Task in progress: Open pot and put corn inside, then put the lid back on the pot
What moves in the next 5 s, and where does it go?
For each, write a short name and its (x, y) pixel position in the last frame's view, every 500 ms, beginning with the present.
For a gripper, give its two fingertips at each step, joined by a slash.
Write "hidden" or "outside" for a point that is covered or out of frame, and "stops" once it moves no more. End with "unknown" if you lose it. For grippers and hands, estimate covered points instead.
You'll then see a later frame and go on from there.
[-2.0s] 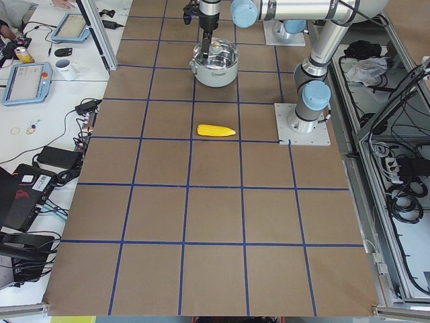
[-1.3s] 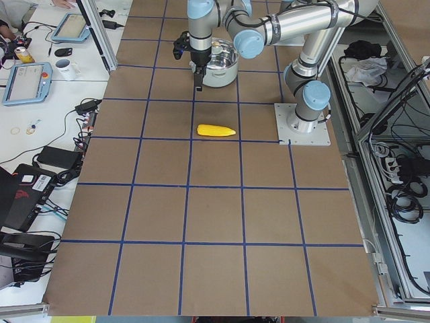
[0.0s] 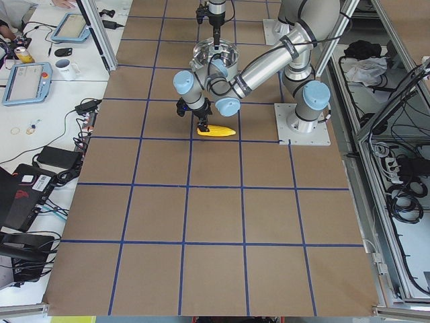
yellow corn cob: (215, 131) (215, 131) (215, 128) (213, 121) (212, 113) (209, 93) (211, 70) (218, 49) (214, 50) (211, 53) (213, 57)
glass pot lid: (216, 52) (216, 52) (216, 52) (215, 52) (215, 51) (216, 37) hidden hidden hidden hidden hidden
robot's left gripper: (208, 131)/(211, 115) (209, 133)/(211, 118) (211, 135)/(211, 121) (212, 131)/(212, 124) (210, 119)/(208, 112) (205, 98)/(203, 93) (207, 69)/(205, 64) (215, 50)/(214, 46) (211, 50)/(211, 46) (207, 54)/(207, 50) (212, 56)/(211, 52)
robot's right gripper: (216, 49)/(216, 38) (214, 51)/(215, 40) (214, 51)/(215, 41) (214, 52)/(215, 43) (214, 51)/(214, 45) (211, 40)/(211, 34) (202, 7)/(201, 2) outside stops

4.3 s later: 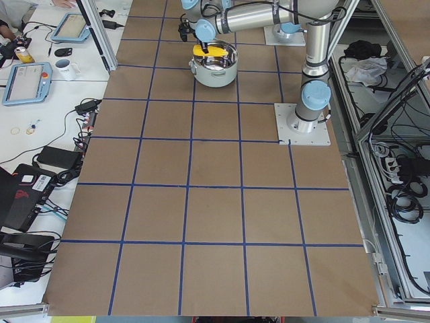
yellow corn cob: (210, 51) (212, 55) (214, 59) (215, 63) stops
robot's left gripper: (207, 53)/(206, 49) (210, 55)/(210, 51) (212, 56)/(211, 51) (212, 58)/(208, 45) (199, 59)/(197, 47) (190, 59)/(191, 46) (193, 53)/(193, 42) stops
robot's right gripper: outside outside outside outside (205, 1)/outside (212, 22)/(213, 17) (219, 45)/(219, 40) (216, 47)/(214, 42) (212, 45)/(211, 40) (212, 47)/(212, 42) (212, 49)/(212, 43)

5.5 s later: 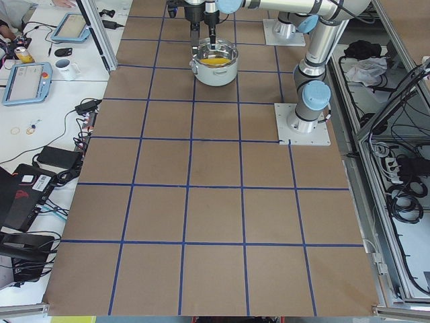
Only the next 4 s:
robot's left gripper: (195, 54)/(196, 43) (198, 58)/(198, 46) (201, 54)/(201, 40) (209, 55)/(209, 42) stops
robot's right gripper: (213, 48)/(212, 43) (213, 49)/(213, 43) (213, 48)/(212, 43) (213, 48)/(212, 43) (213, 49)/(212, 42) (207, 36)/(206, 26) outside outside outside

